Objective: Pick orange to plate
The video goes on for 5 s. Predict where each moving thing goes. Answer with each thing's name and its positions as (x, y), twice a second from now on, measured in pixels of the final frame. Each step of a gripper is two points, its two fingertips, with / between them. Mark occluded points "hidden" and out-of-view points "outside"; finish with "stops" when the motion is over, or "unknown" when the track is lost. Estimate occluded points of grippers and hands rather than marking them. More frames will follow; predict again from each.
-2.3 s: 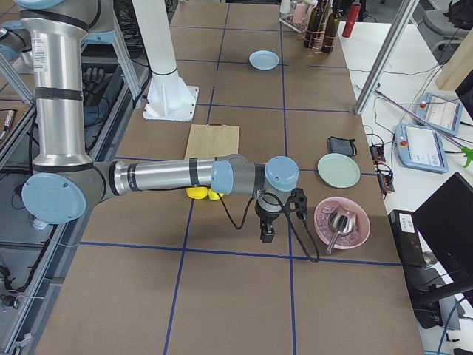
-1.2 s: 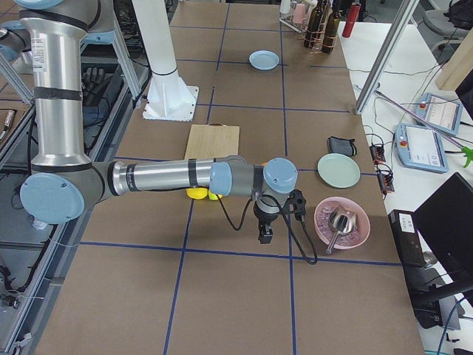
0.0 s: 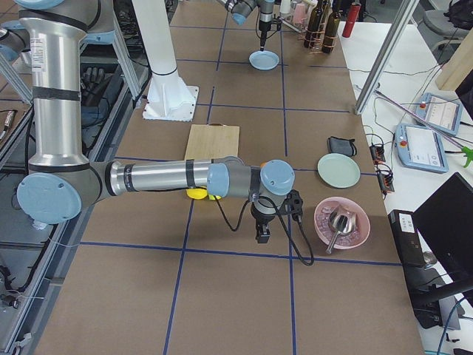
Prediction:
light blue plate: (264, 60) (263, 61) (262, 63) (261, 66) (256, 82) (252, 97) (250, 105) stops
left gripper: (262, 243)/(262, 239) (262, 242)/(262, 239) (262, 242)/(262, 238) (263, 241)/(263, 237) (264, 232)/(264, 229) (266, 224)/(265, 220) (266, 209)/(265, 205) (265, 190)/(264, 186) (266, 179)/(265, 174) (268, 177)/(266, 170) (269, 177)/(266, 169)
right gripper: (262, 53)/(262, 50) (262, 54)/(263, 51) (263, 55)/(263, 52) (263, 57)/(263, 54) (257, 72)/(257, 69) (251, 88)/(251, 85) (248, 95)/(248, 92) stops

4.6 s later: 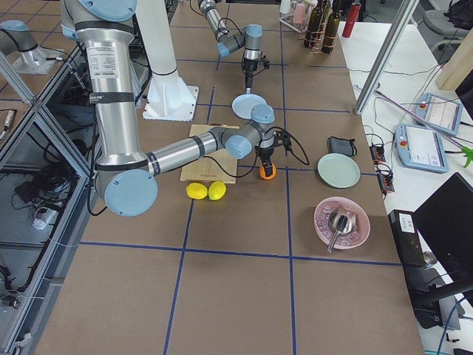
orange: (268, 171) (268, 171) (268, 170) (268, 166) (267, 153) (260, 114) (250, 104) (247, 102) (249, 103) stops
left gripper: (269, 176)/(266, 169) (269, 177)/(266, 169) (268, 177)/(266, 168) (269, 173)/(267, 164) (267, 160)/(267, 151) (256, 121)/(260, 113) (246, 111)/(251, 104) (242, 109)/(248, 102) (244, 109)/(250, 103) (246, 110)/(252, 103) (246, 115)/(251, 109)
right gripper: (248, 94)/(248, 91) (248, 94)/(248, 91) (248, 94)/(248, 91) (248, 93)/(248, 90) (247, 89)/(248, 86) (246, 75)/(247, 71) (247, 70)/(248, 66) (248, 69)/(249, 65) stops

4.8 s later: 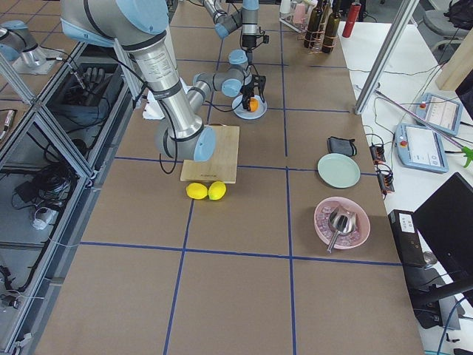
left gripper: (247, 110)/(253, 104) (246, 119)/(249, 114) (246, 140)/(248, 136) (253, 193)/(253, 189) (258, 233)/(257, 229) (260, 235)/(259, 230) (262, 236)/(262, 231) (264, 236)/(263, 231) (263, 233)/(263, 229) (263, 231)/(262, 226) (262, 228)/(262, 224)
right gripper: (249, 70)/(250, 67) (251, 63)/(252, 60) (253, 58)/(253, 55) outside outside outside outside outside outside outside outside

